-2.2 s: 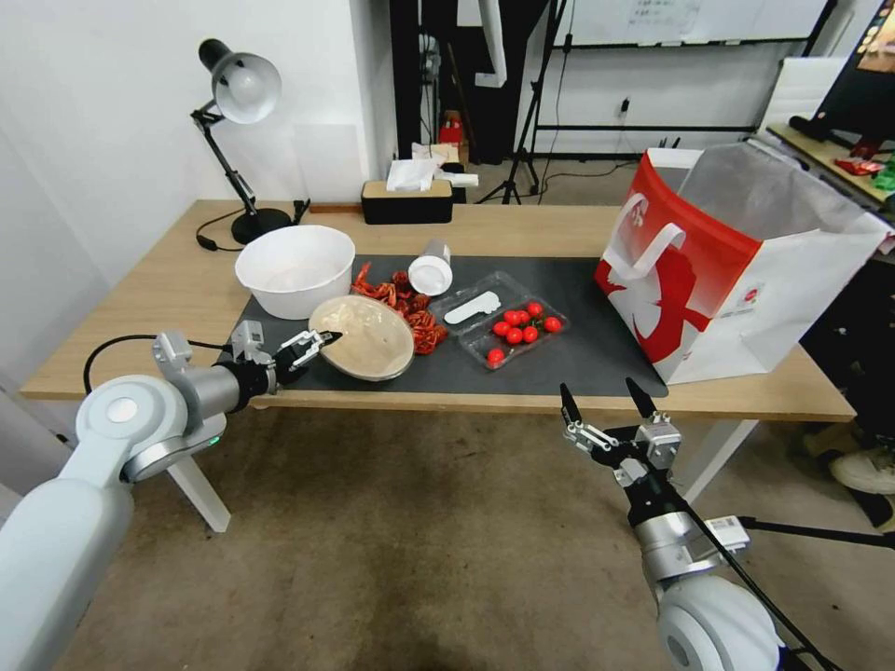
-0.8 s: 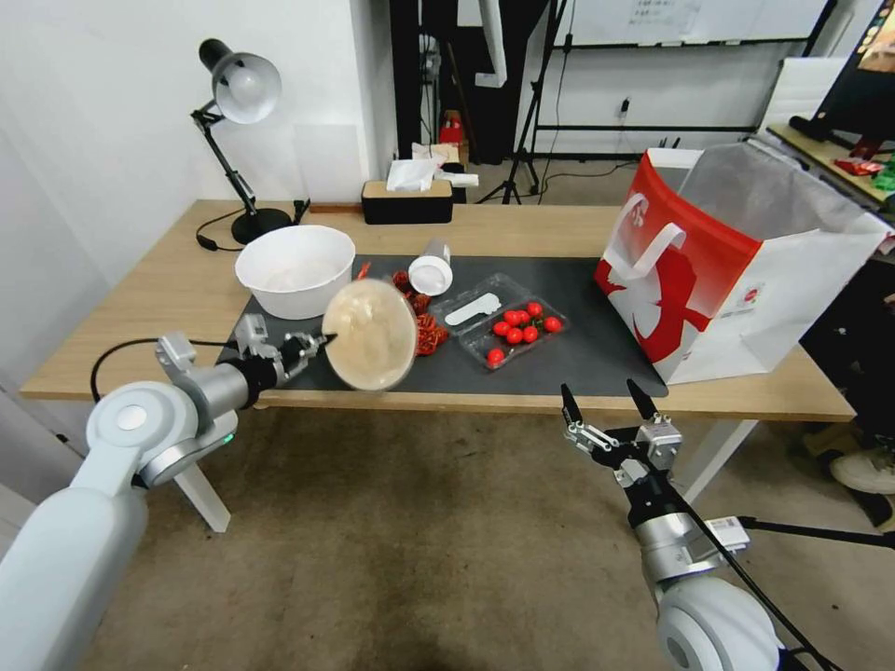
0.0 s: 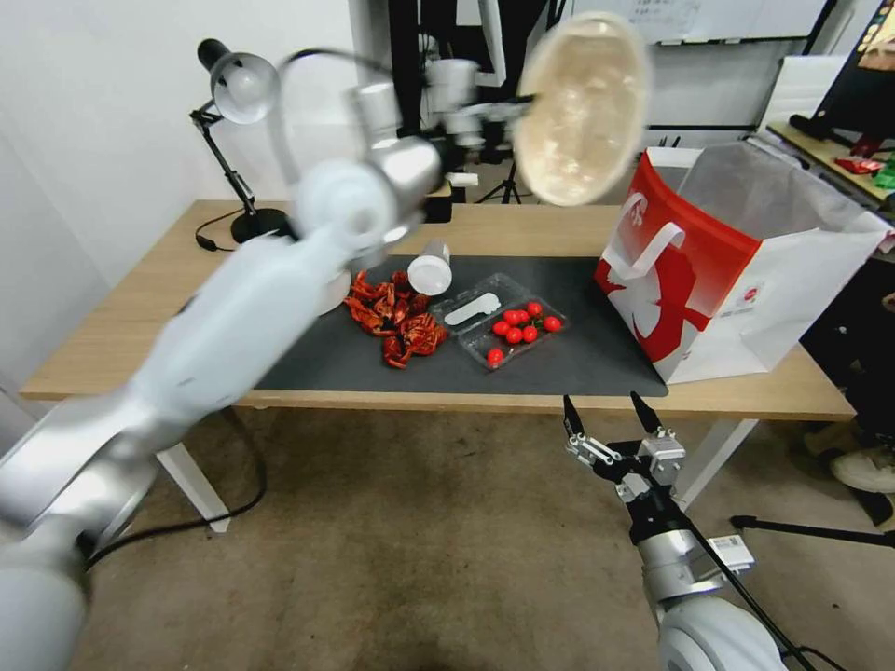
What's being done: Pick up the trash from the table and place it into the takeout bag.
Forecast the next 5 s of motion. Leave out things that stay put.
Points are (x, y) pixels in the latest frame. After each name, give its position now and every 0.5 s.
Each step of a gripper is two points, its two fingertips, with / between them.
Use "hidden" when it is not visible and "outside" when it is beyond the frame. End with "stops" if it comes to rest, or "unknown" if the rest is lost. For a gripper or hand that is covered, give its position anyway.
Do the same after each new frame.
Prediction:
beige plastic lid: (582, 109) (737, 119) (793, 137) (759, 213) hidden hidden hidden hidden hidden hidden hidden
robot's left gripper: (544, 95)/(544, 95) (688, 96)/(689, 96) (756, 105)/(757, 105) (750, 115)/(767, 130) (651, 87)/(707, 125) (426, 200)/(485, 233) (293, 334)/(356, 351) (256, 403)/(323, 410) (261, 403)/(327, 409) (260, 401)/(326, 406) (335, 284)/(393, 293)

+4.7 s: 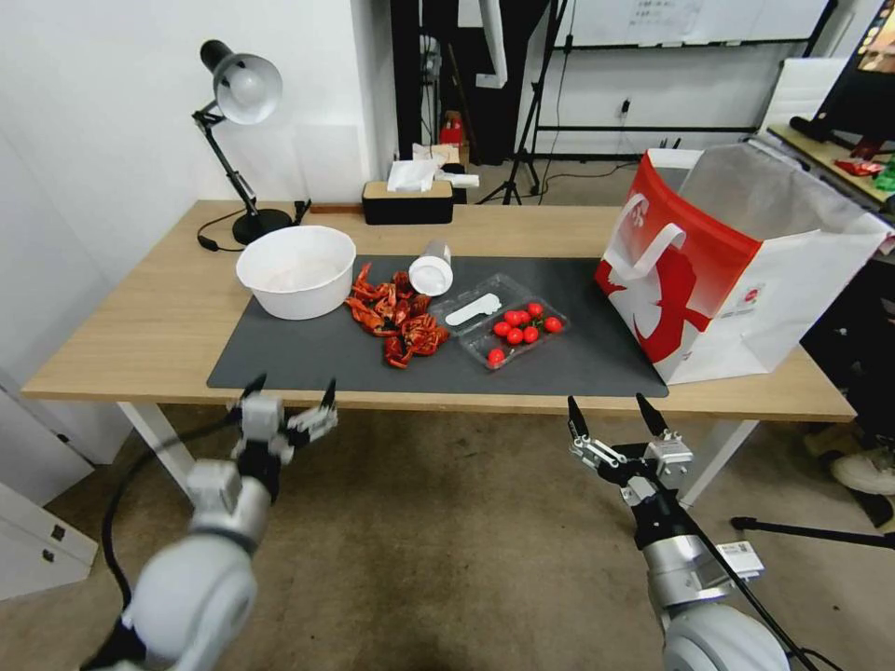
white paper cup: (432, 268) (432, 268) (432, 268) (432, 268) (432, 268) (434, 267) (435, 267) (457, 241) (546, 225) (651, 212) (755, 200)
robot's left gripper: (271, 367)/(338, 373) (372, 254)/(427, 264) (415, 254)/(466, 262) (412, 254)/(462, 259) (404, 262)/(453, 265) (407, 271)/(454, 272) (413, 273)/(457, 273) (421, 263)/(459, 263) (615, 124)/(667, 127) (741, 148)/(793, 176) (722, 154)/(786, 193)
robot's right gripper: (639, 394)/(573, 397) (640, 396)/(572, 399) (646, 396)/(577, 398) (652, 396)/(582, 398) (652, 394)/(583, 397) (653, 393)/(583, 396) (654, 393)/(585, 395) (654, 394)/(584, 396) (656, 394)/(586, 395) (667, 397)/(596, 396) (665, 397)/(595, 396)

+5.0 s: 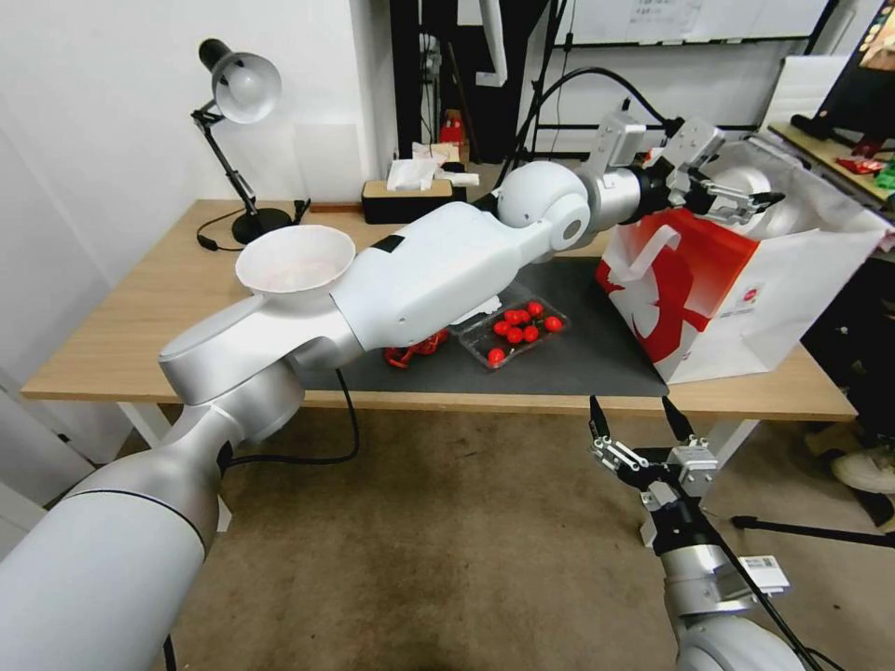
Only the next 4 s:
robot's left gripper: (722, 154)/(786, 193) (699, 142)/(766, 176) (493, 187)/(547, 209) (374, 262)/(431, 282) (294, 329)/(355, 341) (237, 392)/(304, 394) (229, 403)/(297, 402) stops
robot's right gripper: (665, 397)/(595, 396) (663, 398)/(593, 397) (662, 396)/(592, 395) (656, 393)/(587, 394) (657, 391)/(588, 392) (647, 402)/(581, 405) (635, 410)/(571, 415) stops

